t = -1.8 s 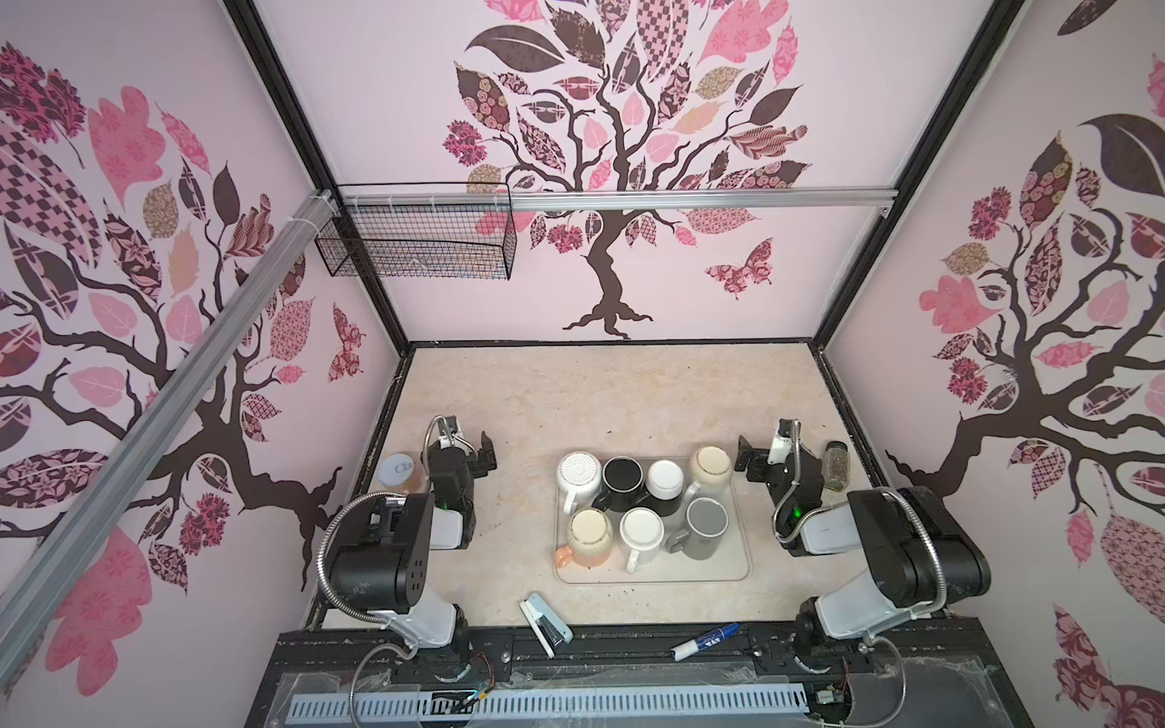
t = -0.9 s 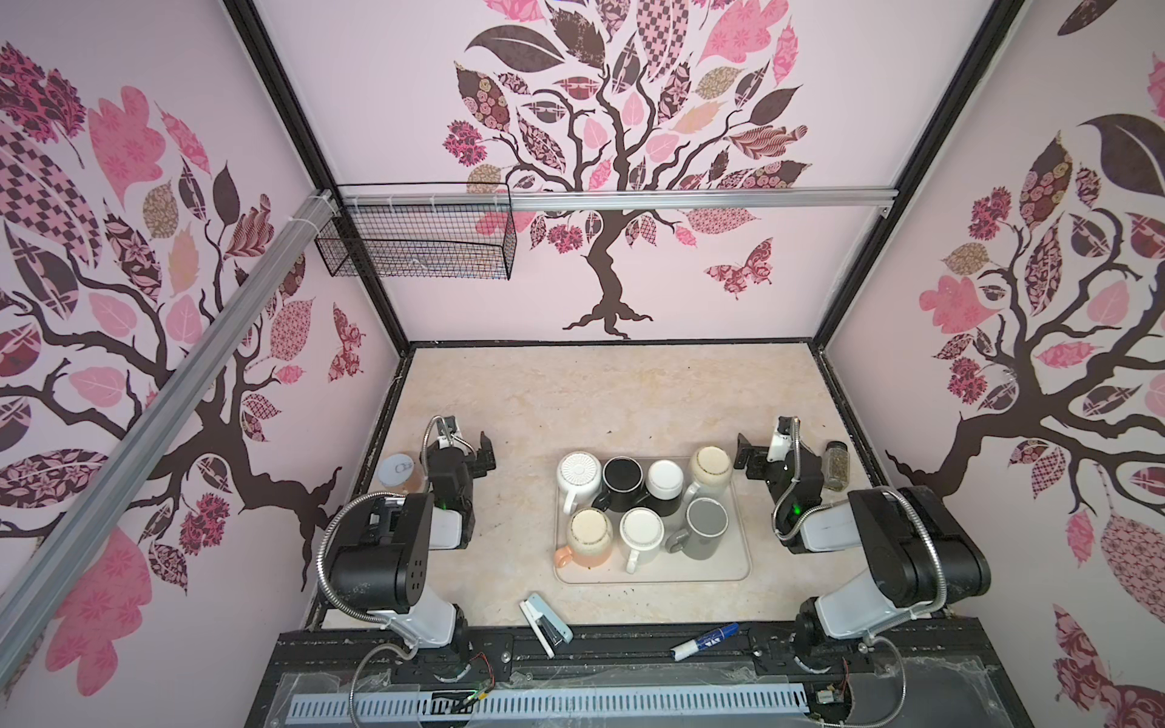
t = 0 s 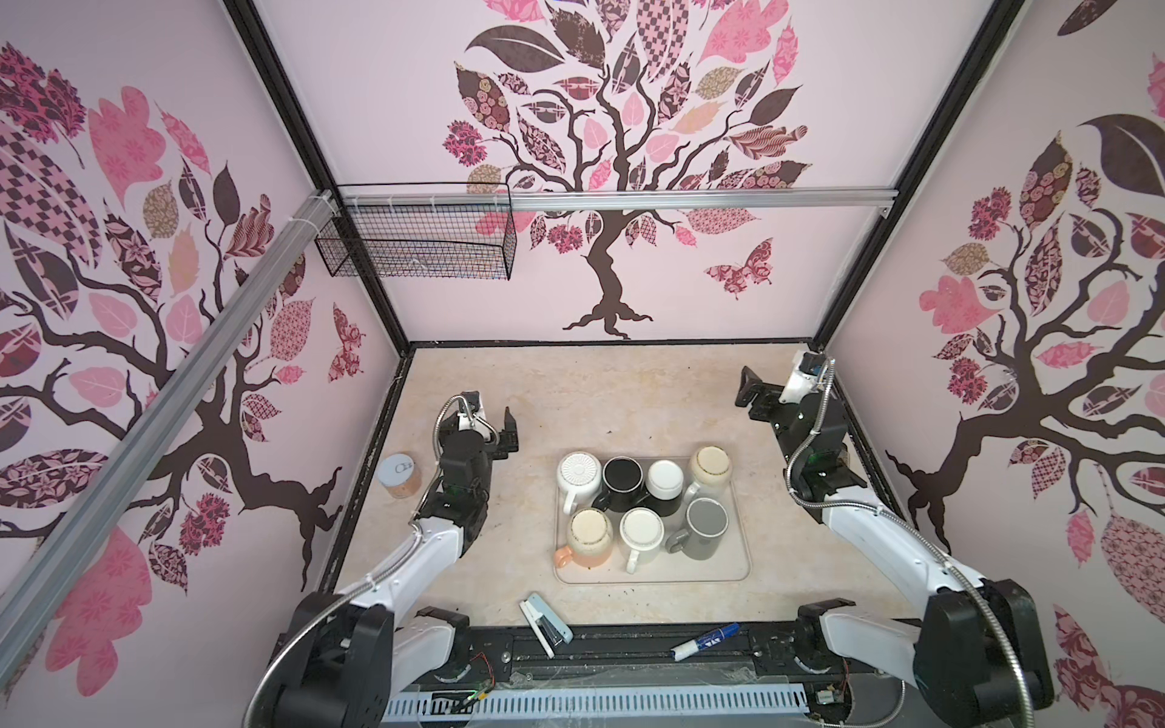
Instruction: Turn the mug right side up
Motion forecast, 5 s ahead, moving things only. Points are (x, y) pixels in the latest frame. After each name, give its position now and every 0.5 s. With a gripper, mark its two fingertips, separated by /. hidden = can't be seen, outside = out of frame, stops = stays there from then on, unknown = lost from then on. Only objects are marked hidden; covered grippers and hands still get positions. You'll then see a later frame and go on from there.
left gripper: (475, 409)/(508, 408) (525, 478)/(544, 491) (559, 525)/(572, 545) (565, 538)/(581, 554) (565, 544)/(581, 560) (563, 547)/(578, 564) (561, 549)/(574, 564) (565, 551)/(575, 562) (570, 551)/(577, 559) stops
right gripper: (745, 368)/(774, 377) (712, 410)/(728, 425) (690, 443)/(698, 462) (683, 455)/(691, 475) stops

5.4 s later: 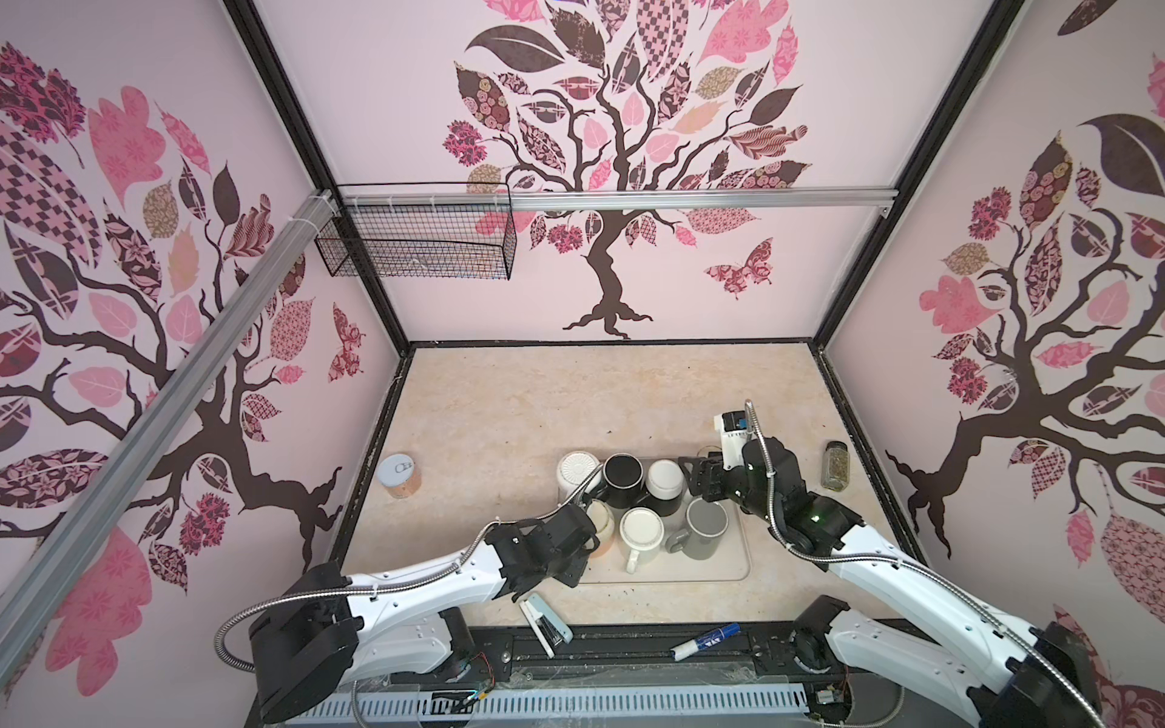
peach and cream mug: (593, 531) (589, 533) (593, 517) (601, 494) (601, 483) (595, 487) (586, 510) (588, 526) (591, 538) (590, 540) (581, 532)
left gripper: (572, 546)/(577, 551) (570, 547)/(576, 553) (576, 524)/(581, 531) (586, 493)/(588, 500) (586, 475)/(588, 482) (582, 474)/(584, 481) (575, 498)/(577, 505) (577, 517)/(580, 524) (581, 529)/(586, 534) (576, 539)/(583, 541) (565, 545)/(572, 548)
right gripper: (679, 460)/(688, 480) (683, 458)/(691, 478) (675, 461)/(682, 479) (662, 468)/(670, 482) (654, 472)/(661, 484) (650, 475)/(657, 486) (650, 475)/(657, 486) (651, 476)/(658, 487) (655, 482)/(662, 494) stops

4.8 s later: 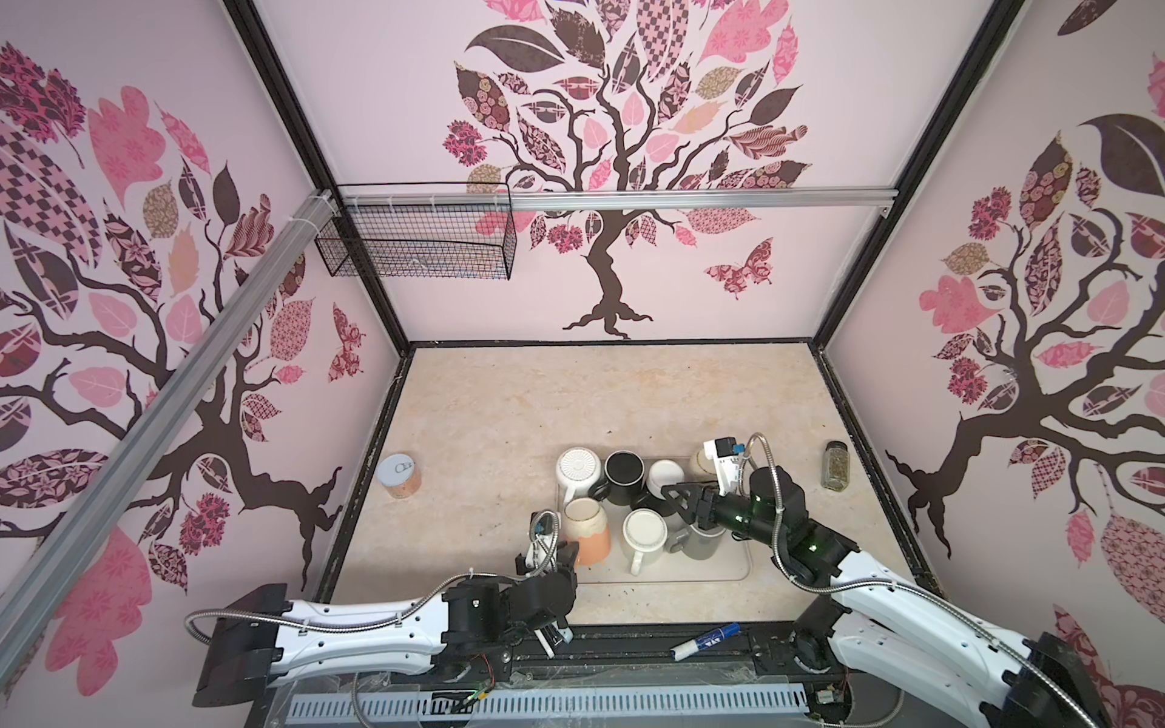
peach and cream mug: (584, 533) (578, 531) (584, 539) (584, 539) (583, 539) (583, 539) (586, 538) (590, 535) (595, 533) (590, 531) (595, 476)
left gripper: (568, 542)/(575, 544) (561, 549)/(568, 553) (564, 557)/(571, 561) (572, 558)/(584, 567) (575, 555)/(591, 568) (576, 553)/(595, 567) (580, 554)/(597, 565) (586, 555)/(595, 562) (588, 553)/(593, 559) (577, 551)/(582, 557) (584, 504)/(589, 510)

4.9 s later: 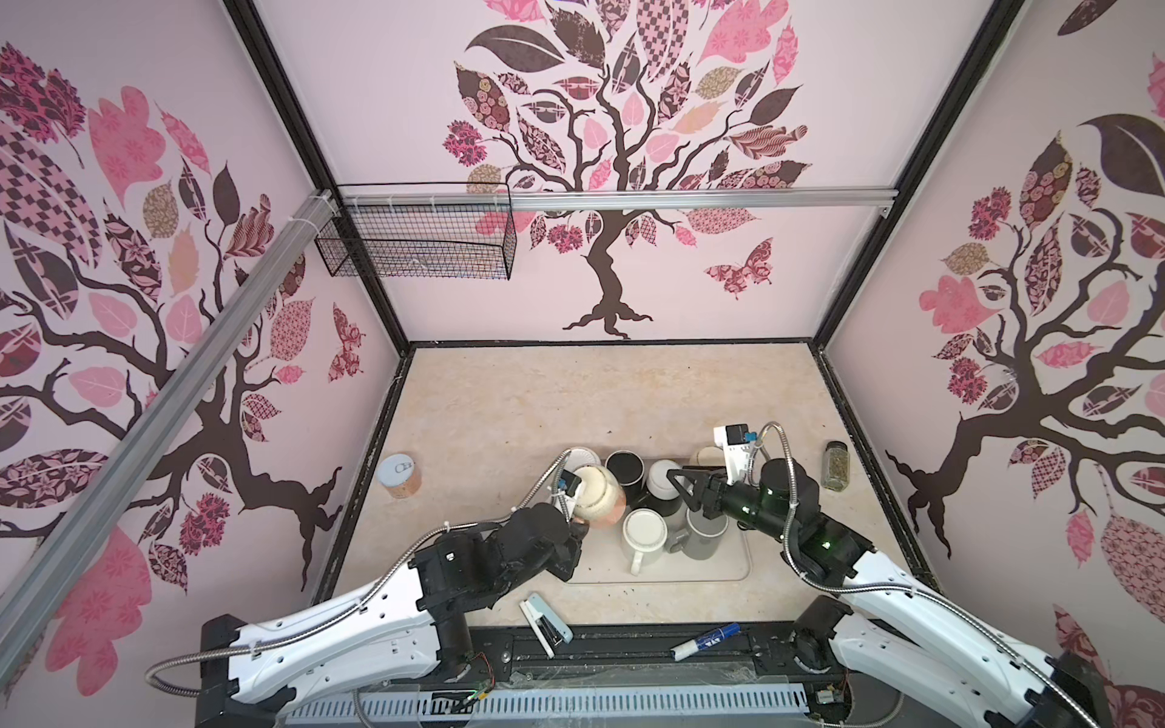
peach and cream mug: (597, 497) (589, 418) (618, 393) (632, 390) (638, 391) (636, 387) (634, 386) (633, 385) (631, 381) stops
left gripper: (579, 524)/(584, 530) (597, 449)/(600, 456) (629, 423)/(631, 429) (643, 420)/(645, 426) (649, 420)/(651, 426) (648, 416)/(650, 421) (645, 415)/(647, 420) (642, 414)/(644, 419) (639, 410)/(641, 415) stops
right gripper: (666, 470)/(673, 482) (671, 457)/(677, 466) (664, 441)/(666, 450) (659, 432)/(660, 440) (653, 427)/(653, 434) (649, 421)/(649, 428) (647, 420)/(648, 428) (646, 419)/(648, 426) (645, 413)/(645, 420) (643, 406)/(644, 413) (639, 404)/(640, 411)

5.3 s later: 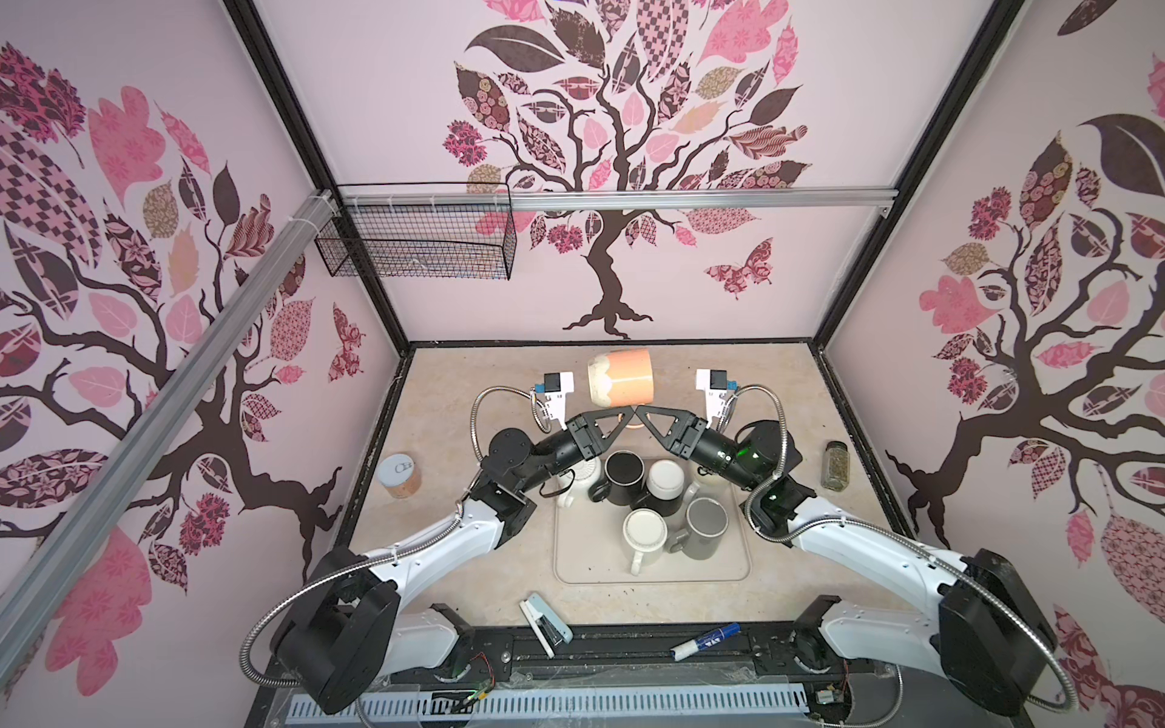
peach and cream mug: (621, 379) (620, 381) (620, 381) (621, 378) (623, 373) (657, 349) (696, 350) (732, 360) (744, 374) (750, 388) (756, 403)
left gripper: (632, 406)/(633, 411) (629, 408)/(631, 414) (629, 408)/(631, 414) (631, 406)/(632, 412) (627, 400)/(631, 409) (595, 408)/(605, 411) (582, 418)/(594, 423) (578, 426)/(590, 434) (581, 430)/(594, 440) (586, 433)/(600, 443) (591, 436)/(605, 447)
right gripper: (637, 406)/(637, 413) (636, 407)/(636, 414) (636, 407)/(636, 414) (637, 404)/(637, 410) (637, 397)/(638, 402) (666, 367)/(669, 372) (700, 366)/(704, 371) (731, 375)/(736, 379) (740, 388)/(747, 392) (744, 402)/(753, 405) (747, 416)/(758, 419)

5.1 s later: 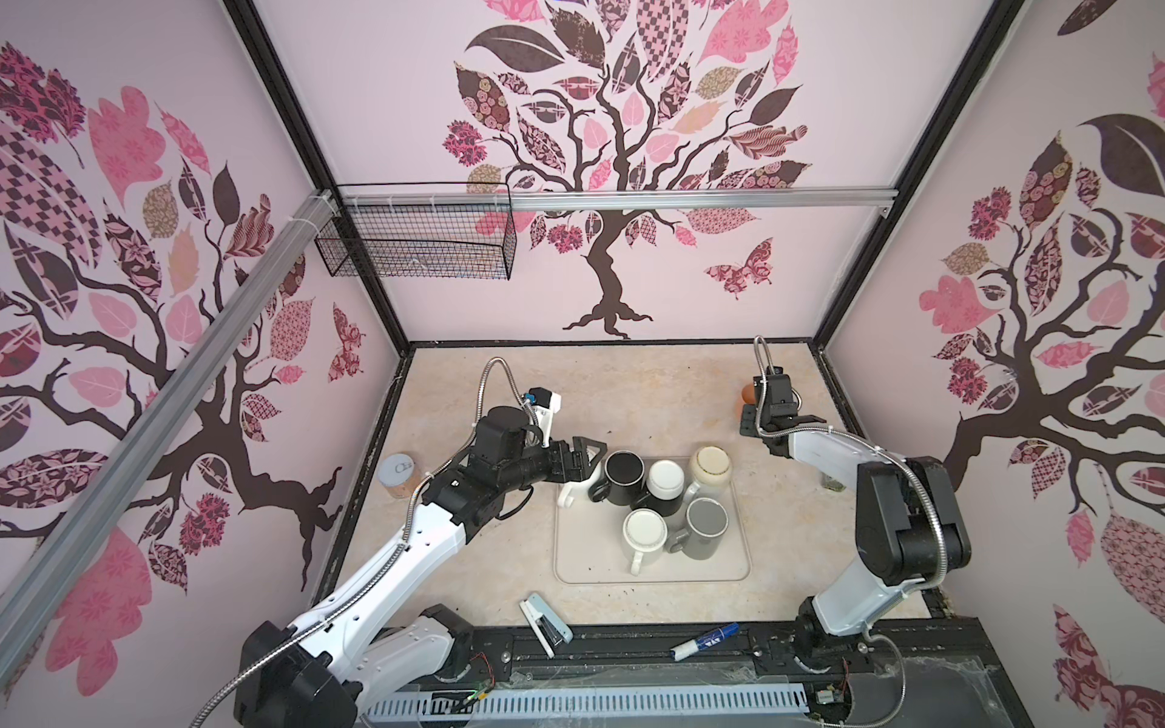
left gripper: (592, 437)/(606, 448) (586, 437)/(601, 448) (568, 453)/(581, 468) (565, 464)/(579, 477) (563, 475)/(577, 487) (561, 484)/(575, 495) stops
right gripper: (748, 419)/(759, 422) (750, 395)/(764, 404) (650, 431)/(659, 450) (652, 440)/(661, 458) (654, 448)/(663, 466) (655, 456)/(665, 474) stops

